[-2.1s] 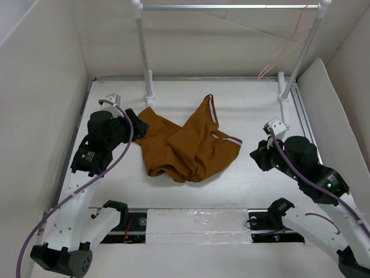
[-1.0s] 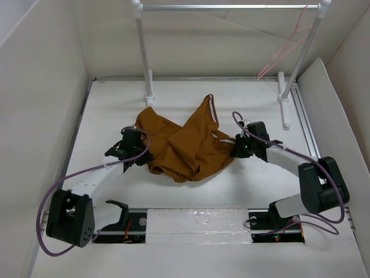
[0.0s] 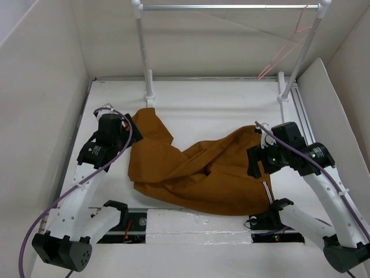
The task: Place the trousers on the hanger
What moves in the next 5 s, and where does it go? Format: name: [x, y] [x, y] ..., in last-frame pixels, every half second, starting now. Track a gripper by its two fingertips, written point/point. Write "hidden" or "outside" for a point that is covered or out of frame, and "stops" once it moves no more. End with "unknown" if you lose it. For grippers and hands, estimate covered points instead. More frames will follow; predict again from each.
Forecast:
brown trousers: [203, 170] [203, 170] [203, 170] [203, 170] [204, 169] [208, 164] [209, 162] [209, 162] [209, 162] [203, 159] [193, 151]
robot's left gripper: [120, 143]/[139, 133] [123, 142]/[140, 131] [122, 162]/[134, 148] [115, 130]/[128, 117] [120, 141]/[133, 129] [138, 129]/[155, 121] [144, 150]/[158, 137] [144, 137]/[154, 121] [151, 123]/[152, 122] [114, 111]/[115, 110] [98, 94]/[113, 81]
robot's right gripper: [248, 172]/[263, 166] [254, 139]/[268, 139] [213, 159]/[225, 150] [173, 179]/[175, 160] [171, 162]/[171, 162] [217, 105]/[217, 105] [218, 114]/[218, 114] [219, 118]/[219, 118] [218, 120]/[218, 120] [213, 135]/[213, 135] [232, 124]/[242, 121]

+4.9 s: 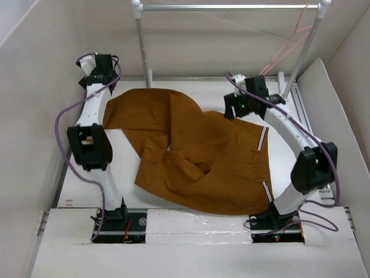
brown trousers: [194, 151] [196, 151] [198, 151] [210, 146] [217, 142] [217, 142] [217, 142] [217, 142] [212, 139] stops
robot's left gripper: [97, 93]/[111, 81] [141, 130]/[159, 123] [130, 143]/[146, 133] [131, 143]/[147, 132] [116, 143]/[127, 130] [106, 144]/[113, 130] [111, 135]/[111, 133] [106, 113]/[107, 112] [100, 86]/[107, 74] [120, 125]/[128, 116] [143, 137]/[148, 131]
robot's right gripper: [225, 116]/[236, 112] [265, 141]/[280, 143] [261, 144]/[261, 144] [301, 113]/[313, 119] [226, 134]/[227, 134] [189, 182]/[195, 173] [186, 177]/[192, 169] [187, 171]/[193, 162] [189, 162]/[195, 153] [198, 161]/[200, 159] [205, 160]/[211, 153]

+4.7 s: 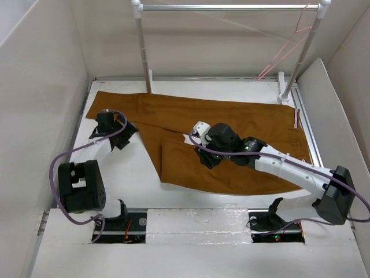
robot's left gripper: [130, 140]/[138, 130] [144, 134]/[145, 133] [114, 120]/[115, 119] [100, 154]/[101, 153] [89, 138]/[90, 137] [102, 132]/[103, 131] [118, 134]/[119, 133] [114, 131]/[116, 130] [109, 127]/[110, 127] [110, 126]/[111, 126] [100, 123]/[101, 122]
robot's right gripper: [201, 161]/[207, 155] [205, 161]/[211, 154] [218, 161]/[225, 155] [221, 167]/[227, 162] [254, 154]/[266, 153] [286, 166]/[296, 172] [308, 182]/[317, 191] [295, 184]/[302, 193] [298, 182]/[298, 183] [303, 174]/[303, 174] [312, 156]/[312, 156]

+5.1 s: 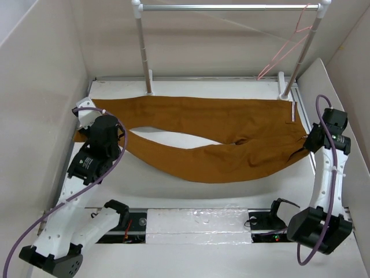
brown trousers: [208, 136] [207, 123] [208, 120] stops
robot's left gripper: [98, 125]/[99, 124] [94, 116]/[95, 115] [98, 97]/[115, 88] [86, 128]/[95, 116] [103, 111]/[108, 103] [106, 105]/[109, 101] [110, 102]/[110, 102] [91, 101]/[92, 100] [83, 130]/[88, 121] [86, 135]/[94, 121] [94, 121]/[95, 120]
robot's right gripper: [313, 148]/[313, 148] [310, 114]/[310, 114] [290, 98]/[302, 103] [291, 107]/[294, 108] [241, 126]/[247, 125] [220, 136]/[225, 134] [205, 156]/[209, 154] [210, 150]/[214, 148] [231, 141]/[240, 138] [270, 143]/[281, 149] [280, 141]/[280, 141]

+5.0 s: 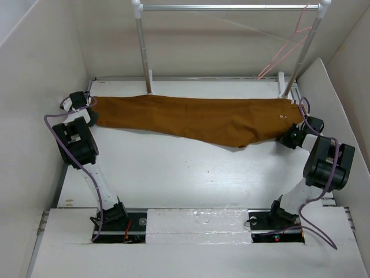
brown trousers: [207, 119] [206, 120] [206, 122] [204, 141] [203, 144] [203, 143] [211, 138] [212, 136] [209, 134] [203, 134] [180, 136]
robot's left gripper: [94, 122]/[95, 121] [90, 128]/[91, 127] [87, 131]/[88, 130] [81, 148]/[84, 146] [112, 117]/[117, 112] [175, 147]/[177, 146] [181, 157]/[182, 157] [214, 172]/[215, 172] [214, 170]/[215, 169] [225, 167]/[226, 167] [177, 163]/[177, 163]
robot's right gripper: [278, 139]/[278, 139] [287, 134]/[299, 142] [284, 133]/[284, 133] [294, 149]/[303, 158] [296, 153]/[306, 166] [295, 150]/[296, 151] [297, 115]/[299, 116] [299, 102]/[302, 102] [277, 97]/[279, 96] [265, 92]/[267, 92] [177, 96]/[179, 94]

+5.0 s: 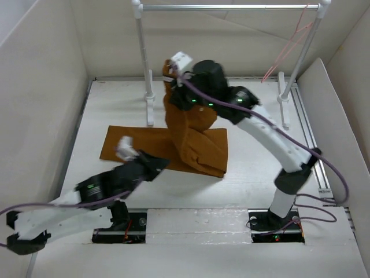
brown trousers: [179, 136] [163, 148] [160, 150] [160, 150] [160, 150] [160, 149] [161, 147] [168, 154] stops
robot's left gripper: [171, 161]/[172, 161] [123, 156]/[128, 148] [139, 133]/[156, 123] [130, 116]/[143, 111] [134, 118]/[140, 116] [133, 122]/[134, 122] [114, 117]/[115, 116] [106, 125]/[121, 120] [160, 103]/[161, 103] [187, 137]/[189, 137] [184, 146]/[187, 146]
robot's right gripper: [169, 99]/[171, 97] [139, 157]/[145, 149] [208, 151]/[213, 147] [211, 159]/[220, 151] [213, 156]/[222, 150] [211, 163]/[216, 161] [217, 158]/[217, 158] [224, 163]/[224, 163] [248, 122]/[248, 122] [277, 62]/[290, 63] [269, 55]/[275, 56]

